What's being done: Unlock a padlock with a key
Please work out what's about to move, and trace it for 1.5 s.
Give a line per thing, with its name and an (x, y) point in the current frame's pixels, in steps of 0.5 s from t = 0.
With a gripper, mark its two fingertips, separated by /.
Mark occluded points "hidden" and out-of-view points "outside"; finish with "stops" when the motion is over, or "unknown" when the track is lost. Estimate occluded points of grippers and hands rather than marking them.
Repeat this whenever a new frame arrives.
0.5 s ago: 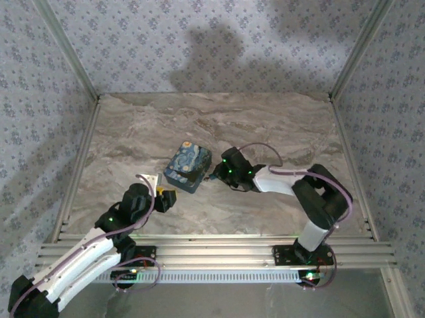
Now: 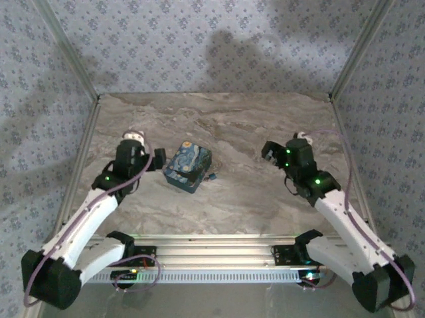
robot's left gripper: (135, 153)/(159, 150) (118, 163)/(140, 159) (124, 158)/(146, 156) (124, 152)/(145, 151)
robot's right gripper: (268, 145)/(291, 155) (293, 159)/(318, 164) (288, 156)/(311, 158) (287, 150)/(310, 152)

